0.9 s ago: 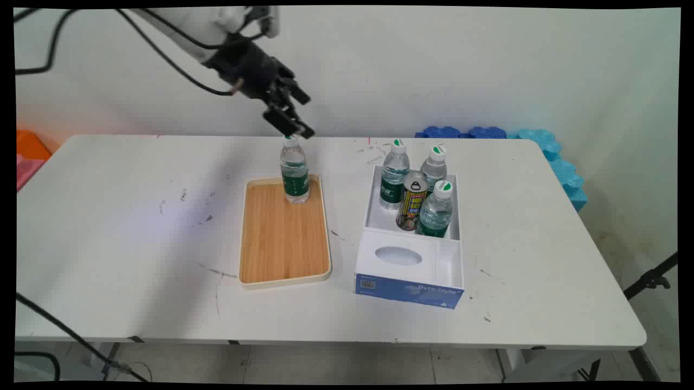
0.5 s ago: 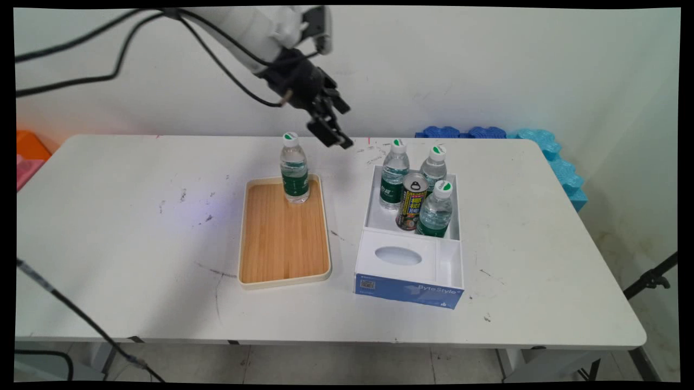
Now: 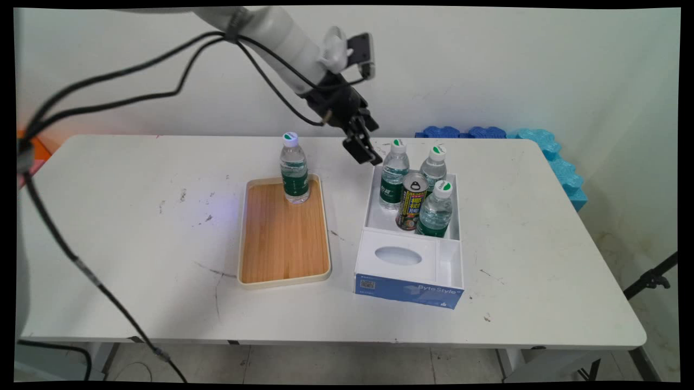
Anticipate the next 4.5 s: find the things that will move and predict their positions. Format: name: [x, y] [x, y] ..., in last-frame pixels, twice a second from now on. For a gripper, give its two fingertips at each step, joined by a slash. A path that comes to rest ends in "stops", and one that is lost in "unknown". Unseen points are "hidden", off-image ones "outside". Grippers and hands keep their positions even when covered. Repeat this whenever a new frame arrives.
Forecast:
clear water bottle with green label: [394, 175] [394, 175] [392, 176] [391, 176] [389, 169] [376, 150] [341, 148] [293, 159] [261, 168] [247, 171]
black robot gripper: [377, 163]/[375, 128] [394, 175]/[389, 141] [395, 176]/[391, 146] [396, 177]/[392, 151] [394, 168]/[390, 143] [381, 149]/[375, 122] [345, 148]/[340, 119] [295, 159]/[291, 129] [262, 166]/[258, 138] [248, 170]/[245, 144]

